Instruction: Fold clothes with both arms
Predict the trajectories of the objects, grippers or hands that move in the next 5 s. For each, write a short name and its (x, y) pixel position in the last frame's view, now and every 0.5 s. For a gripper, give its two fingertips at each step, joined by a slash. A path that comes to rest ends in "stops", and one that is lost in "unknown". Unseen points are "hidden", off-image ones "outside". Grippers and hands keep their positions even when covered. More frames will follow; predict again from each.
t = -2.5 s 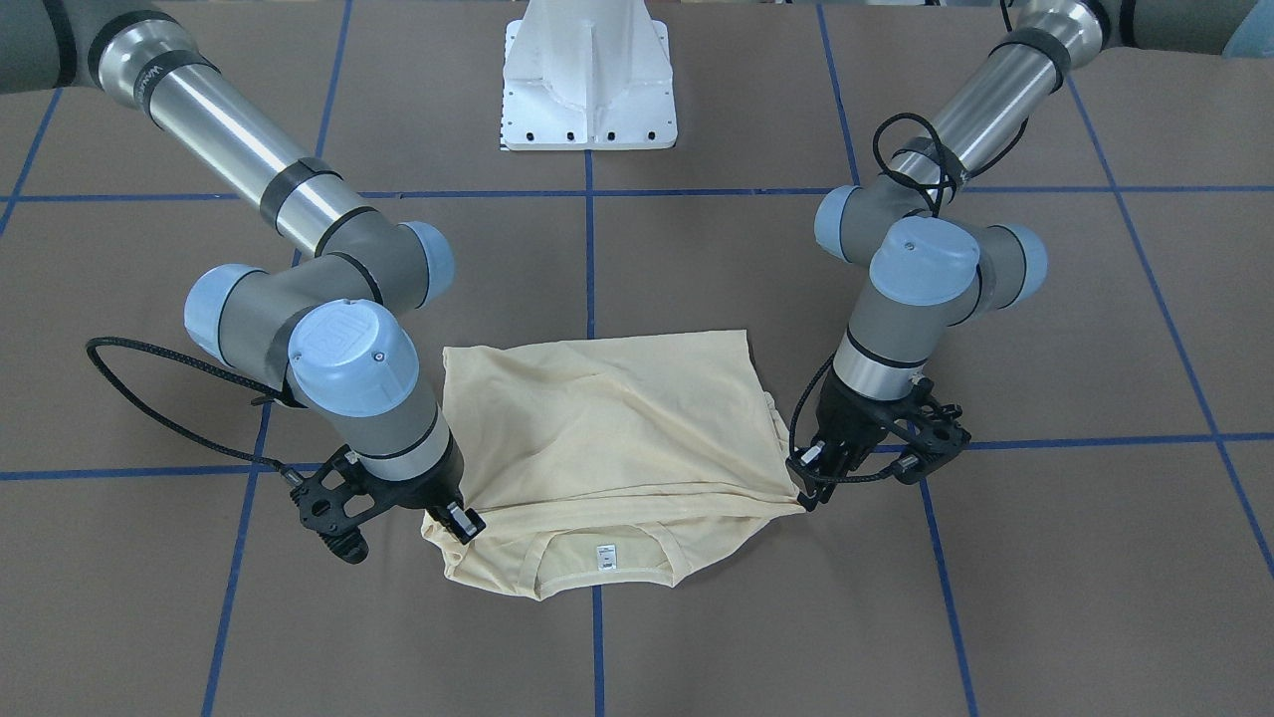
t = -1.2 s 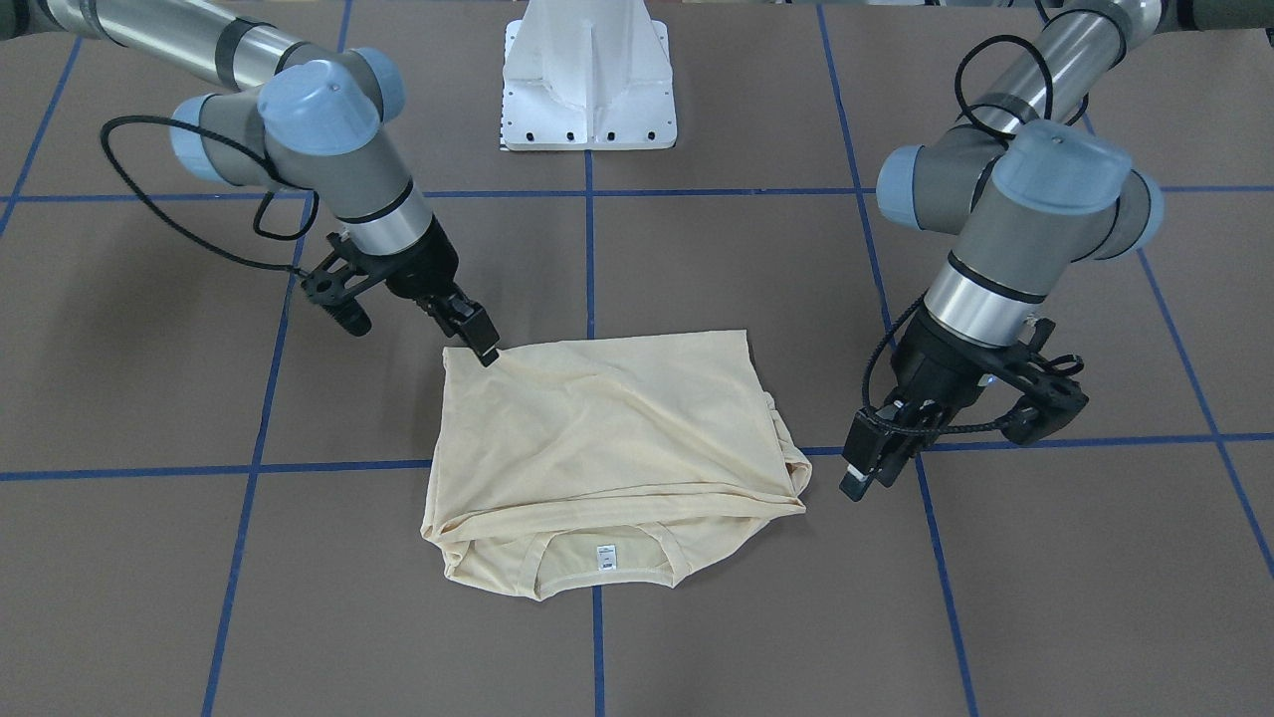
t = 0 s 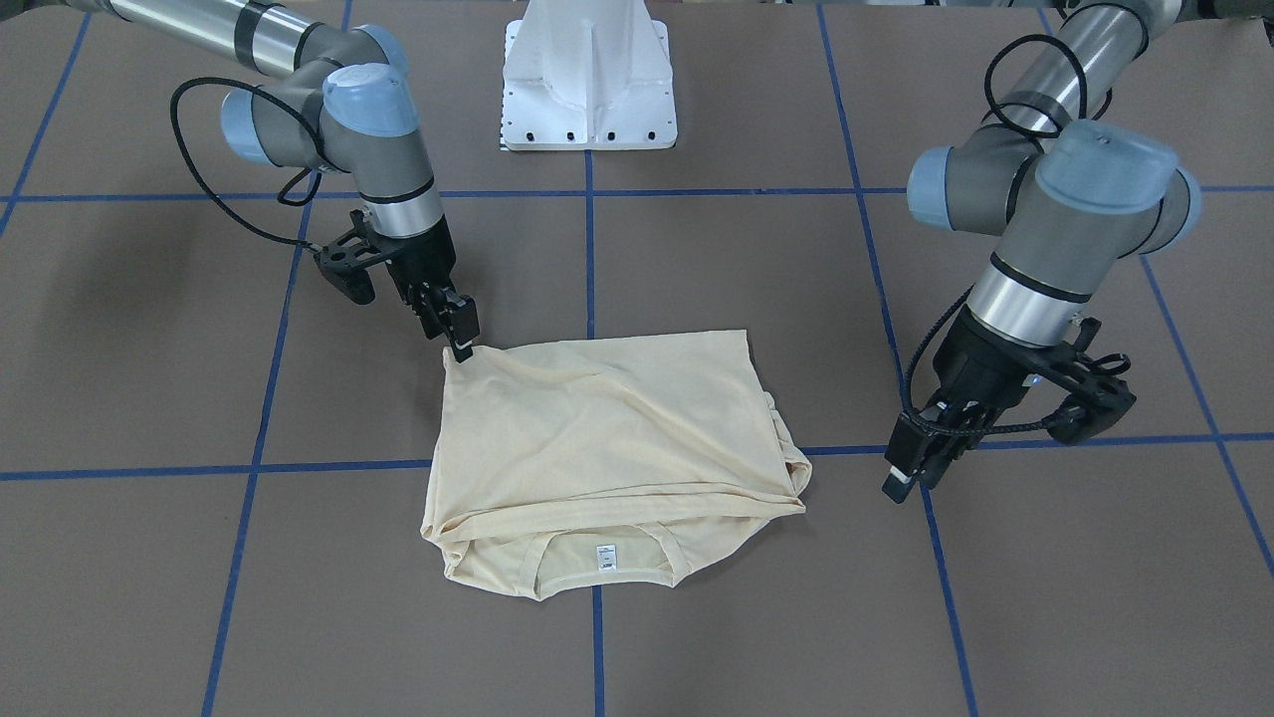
cream t-shirt: (605, 458) (604, 458) (599, 450) (552, 352) (524, 296) (520, 291) stops
robot's left gripper: (921, 483)/(891, 496) (924, 488)/(894, 500) (924, 491)/(894, 503) (921, 490)/(890, 501) (895, 475)/(863, 484) (810, 384)/(768, 388) (731, 296)/(685, 301) (712, 284)/(675, 287) (708, 288)/(679, 290) (704, 289)/(681, 291) (691, 290)/(691, 290)
robot's right gripper: (464, 359)/(436, 337) (454, 363)/(439, 351) (431, 354)/(430, 353) (444, 212)/(443, 211) (465, 116)/(462, 115) (476, 134)/(437, 112) (452, 205)/(404, 172) (447, 251)/(402, 216) (443, 258)/(397, 221) (432, 264)/(388, 226) (429, 267)/(386, 229)

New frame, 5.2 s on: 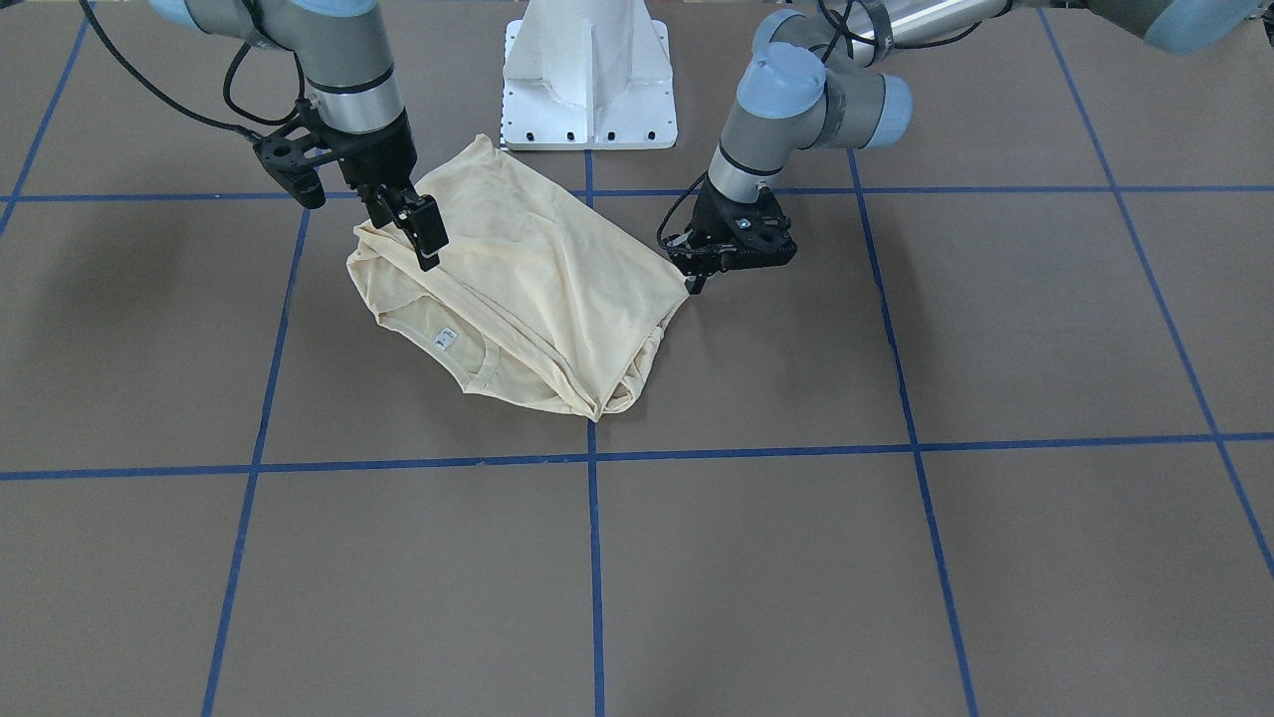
cream t-shirt: (514, 285) (548, 320) (582, 355) (607, 380) stops
robot's left gripper: (693, 296)/(693, 296) (721, 389)/(720, 389) (747, 505)/(744, 505) (771, 488)/(732, 487) (785, 387)/(753, 383) (838, 280)/(799, 271) (858, 268)/(814, 258) stops
robot's right gripper: (428, 268)/(384, 230) (419, 273)/(376, 233) (418, 276)/(376, 235) (459, 266)/(414, 232) (524, 239)/(460, 225) (535, 218)/(472, 236) (554, 227)/(528, 238) (554, 237)/(533, 246) (547, 234)/(527, 243) (540, 235)/(527, 241) (522, 234)/(522, 234)

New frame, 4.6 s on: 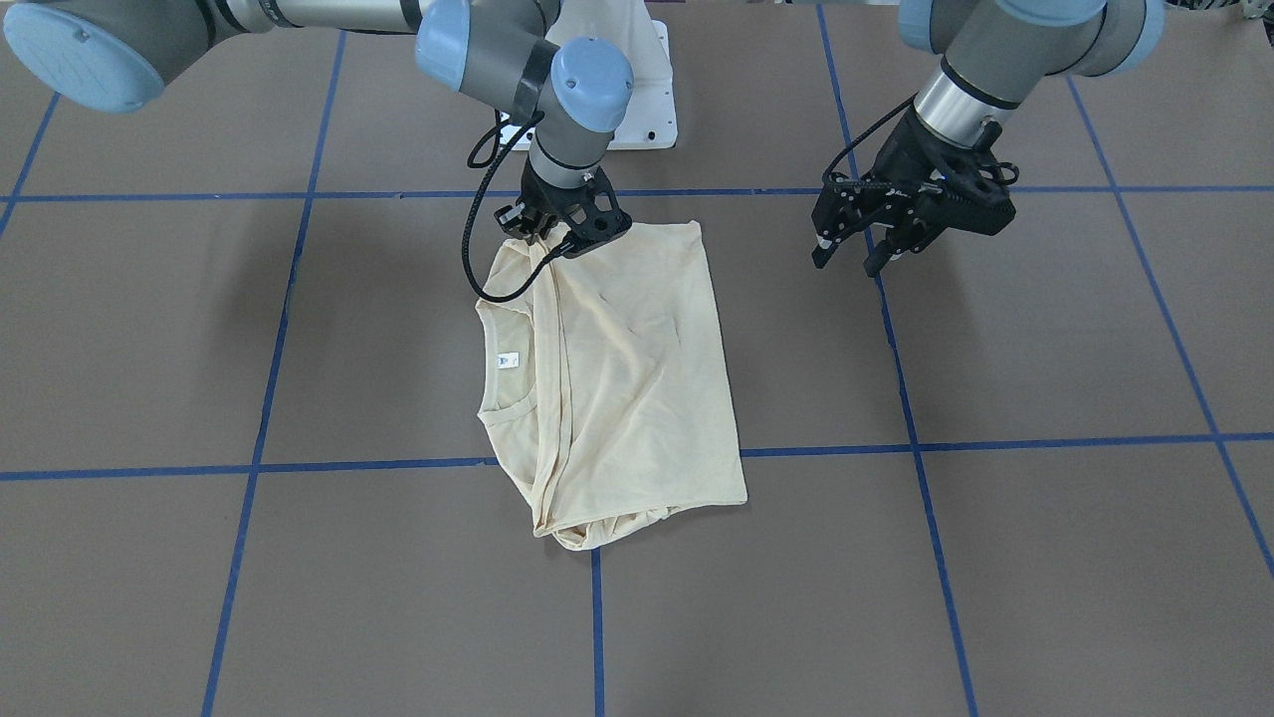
robot's right gripper: (538, 236)/(528, 240) (510, 229)/(509, 229) (488, 214)/(487, 214) (496, 233)/(472, 236) (522, 253)/(475, 237) (527, 251)/(494, 221) (522, 256)/(502, 222) (514, 258)/(501, 225) (510, 250)/(498, 217) stops

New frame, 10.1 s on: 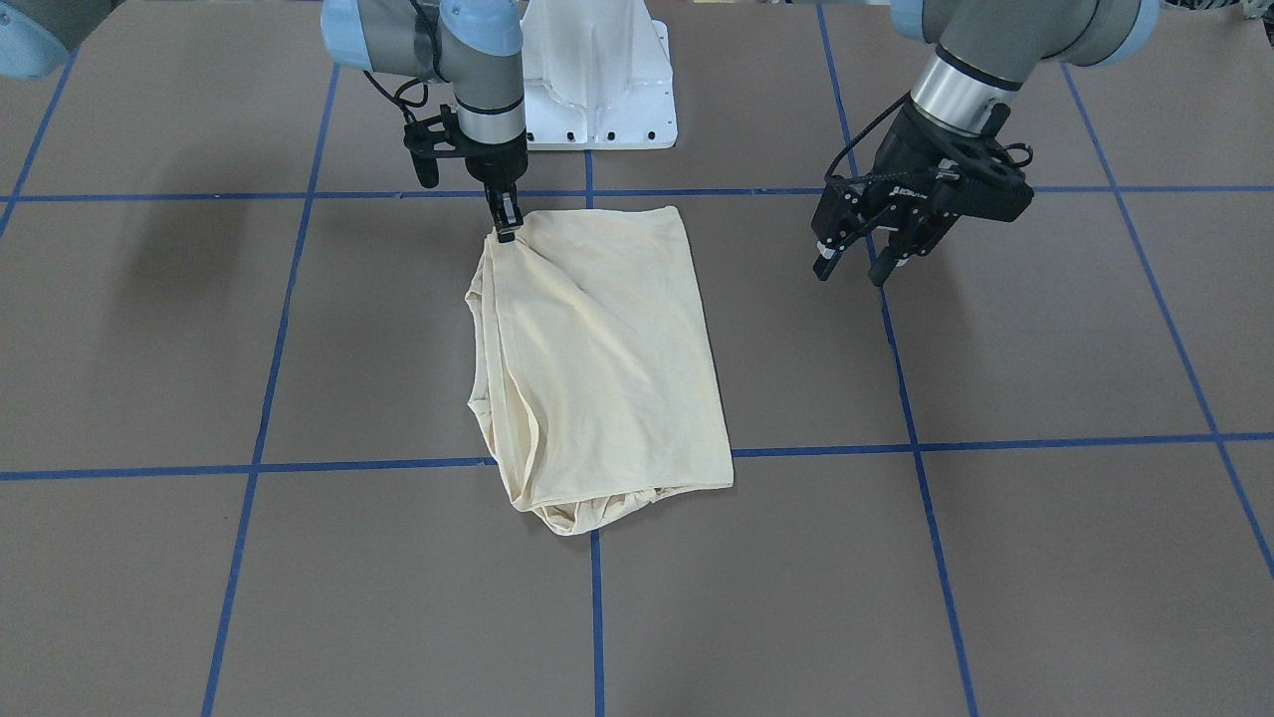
robot's left gripper: (871, 283)/(820, 277) (867, 281)/(818, 277) (822, 258)/(776, 260) (791, 246)/(744, 251) (790, 244)/(741, 250) (792, 247)/(743, 254) (792, 248)/(744, 255) (793, 249)/(745, 255) (793, 249)/(745, 256) (763, 241)/(719, 251) (707, 201)/(669, 214)
robot's right gripper: (505, 241)/(505, 240) (506, 233)/(505, 232) (499, 219)/(498, 218) (499, 208)/(498, 207) (497, 230)/(490, 211) (505, 234)/(491, 202) (508, 234)/(494, 203) (504, 230)/(500, 221) stops

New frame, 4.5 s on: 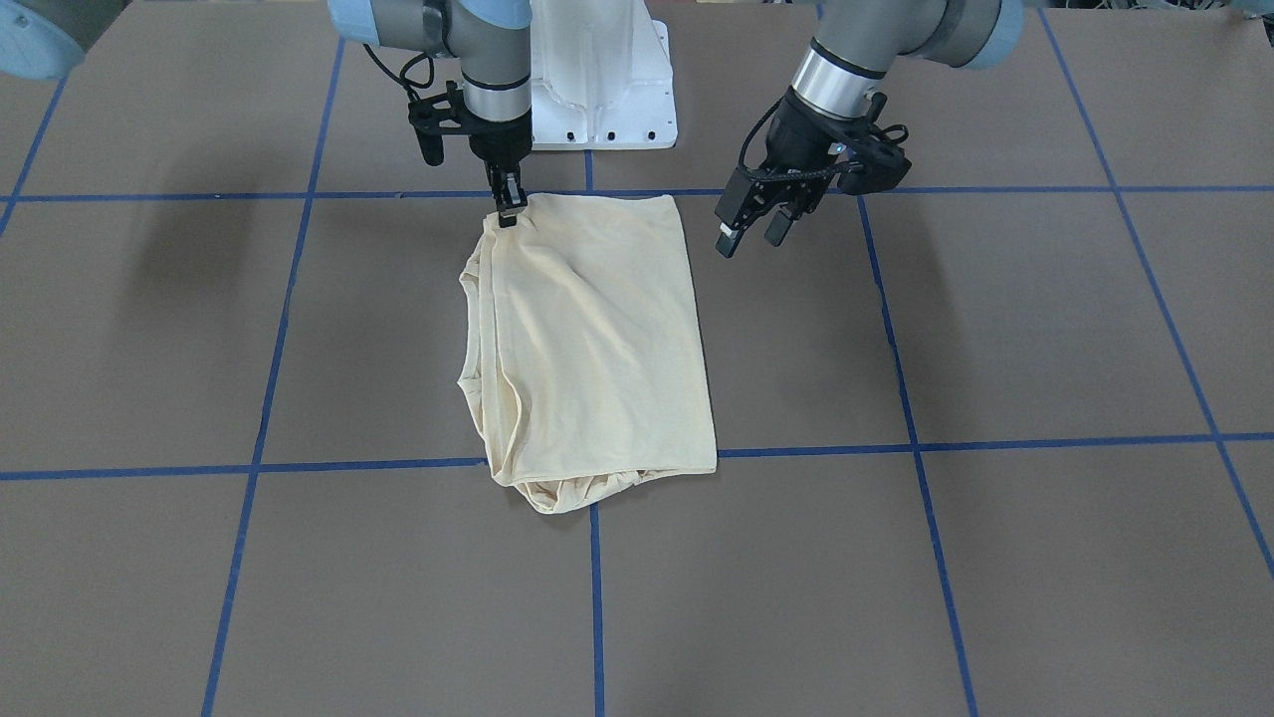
cream t-shirt: (587, 349) (587, 349) (587, 349) (587, 349) (587, 349) (587, 348) (588, 354) (591, 381) (593, 407) (596, 414) (599, 421)
robot's left gripper: (762, 241)/(718, 251) (707, 200)/(669, 214) (691, 195)/(657, 210) (676, 203)/(649, 215) (663, 209)/(662, 210) (650, 180)/(649, 180) (679, 225)/(678, 225) (689, 291)/(688, 291) (714, 373)/(713, 374) (717, 434)/(716, 434) (716, 463)/(715, 464)
robot's right gripper: (506, 225)/(505, 223) (507, 224)/(506, 222) (507, 224)/(506, 221) (506, 225)/(505, 223) (506, 226)/(505, 223) (506, 218)/(505, 216) (484, 246)/(483, 243) (489, 305)/(489, 302) (500, 387)/(499, 383) (512, 449)/(511, 446) (513, 471)/(512, 467)

